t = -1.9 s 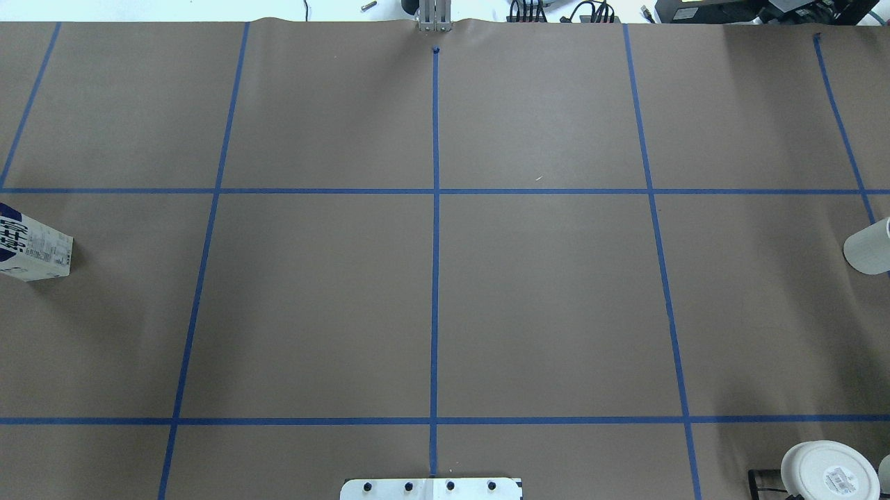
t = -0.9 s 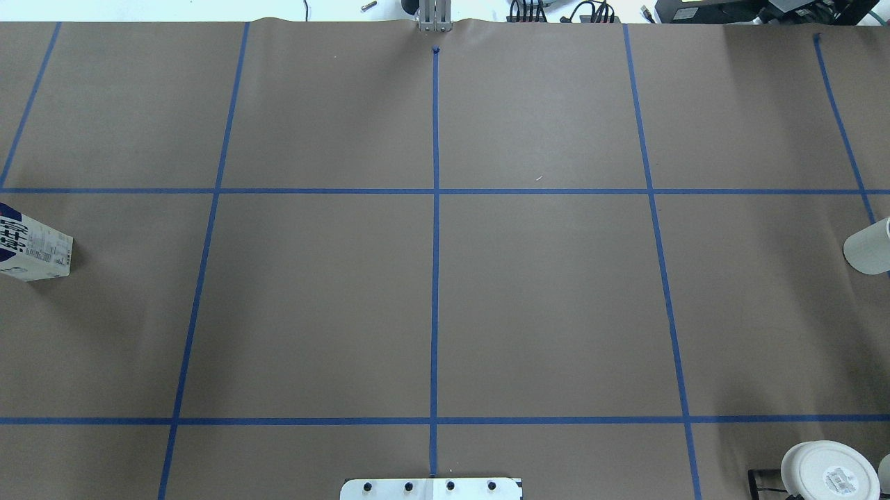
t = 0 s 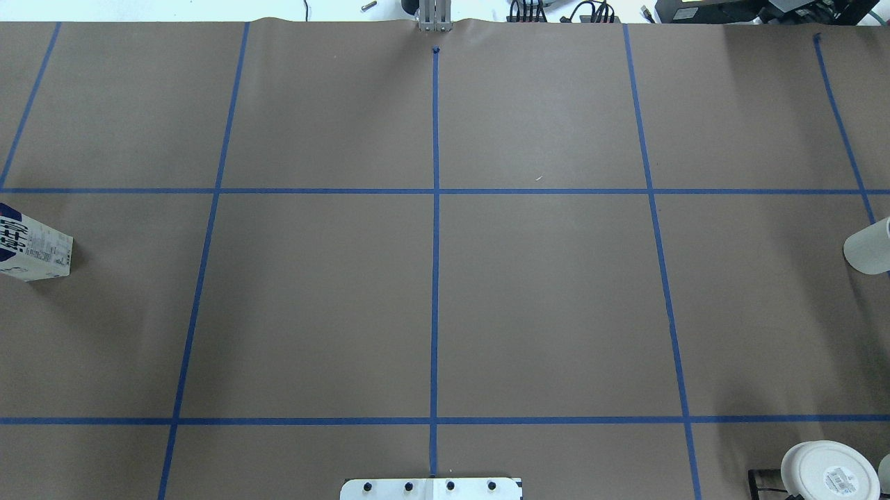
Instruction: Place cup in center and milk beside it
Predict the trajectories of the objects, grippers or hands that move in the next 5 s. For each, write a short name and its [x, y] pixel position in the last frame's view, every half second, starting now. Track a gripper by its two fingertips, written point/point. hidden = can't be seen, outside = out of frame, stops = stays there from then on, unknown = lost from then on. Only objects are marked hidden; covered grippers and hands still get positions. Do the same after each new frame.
white mug: [877, 246] [877, 246] [877, 246] [877, 246] [877, 246] [877, 246] [872, 244] [808, 228] [623, 213] [457, 206] [433, 198]
robot's right gripper: outside outside outside outside outside outside outside [869, 225]/[871, 226] [633, 206]/[635, 207] [471, 205]/[474, 206] [454, 193]/[456, 194]

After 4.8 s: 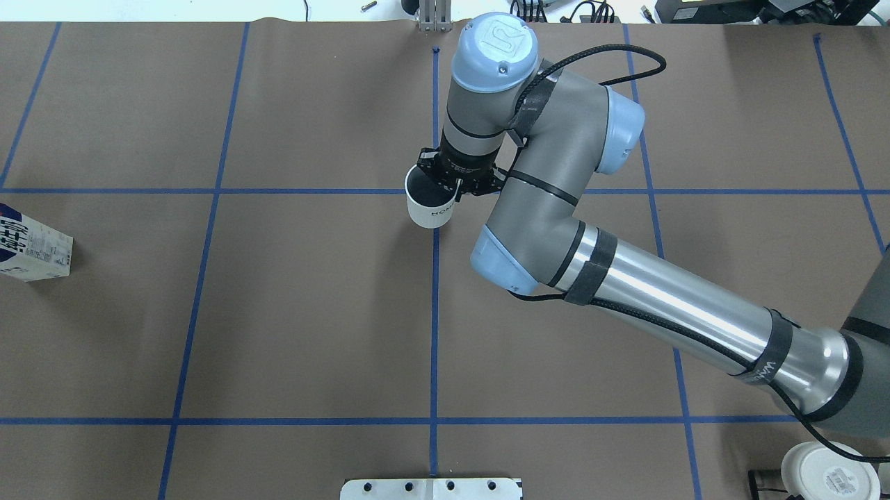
blue and white milk carton: [25, 244] [25, 244] [25, 244] [25, 244] [25, 244] [25, 244] [25, 244] [25, 244] [33, 227] [98, 191] [217, 171]
robot's left gripper: outside outside outside outside outside outside outside/[5, 219] outside/[1, 220] outside/[4, 213] [35, 157]/[70, 154] [199, 153]/[233, 150]
robot's right gripper: [457, 196]/[459, 196] [456, 195]/[458, 196] [453, 198]/[462, 200] [450, 180]/[499, 194] [546, 186]/[602, 201] [575, 193]/[632, 208] [583, 197]/[639, 211] [584, 197]/[641, 212] [597, 193]/[654, 208] [686, 206]/[751, 217] [799, 223]/[868, 224]

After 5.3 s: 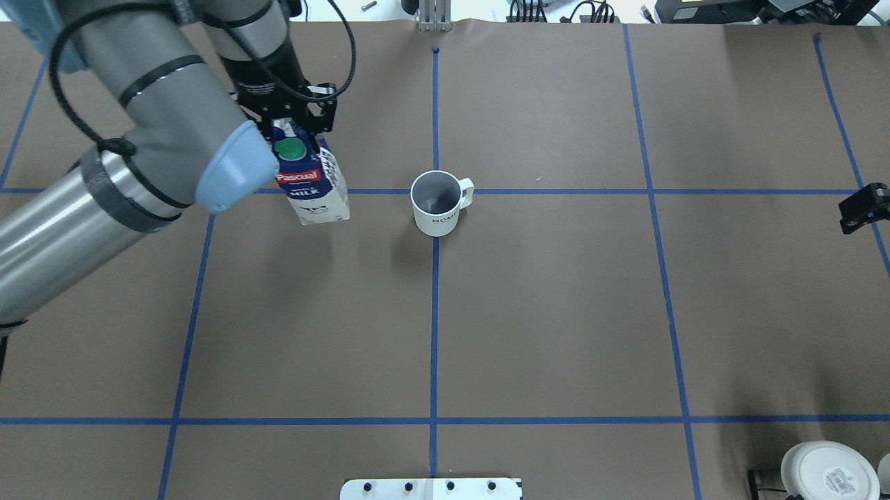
blue and white milk carton: [310, 174] [379, 212] [394, 235] stops
robot's left gripper: [288, 154]/[319, 151] [363, 195]/[392, 192] [379, 217]/[408, 215] [374, 215]/[417, 212] [266, 182]/[333, 173] [70, 178]/[138, 184] outside outside outside outside outside
robot's right gripper: [849, 228]/outside outside outside outside outside outside outside outside outside stops

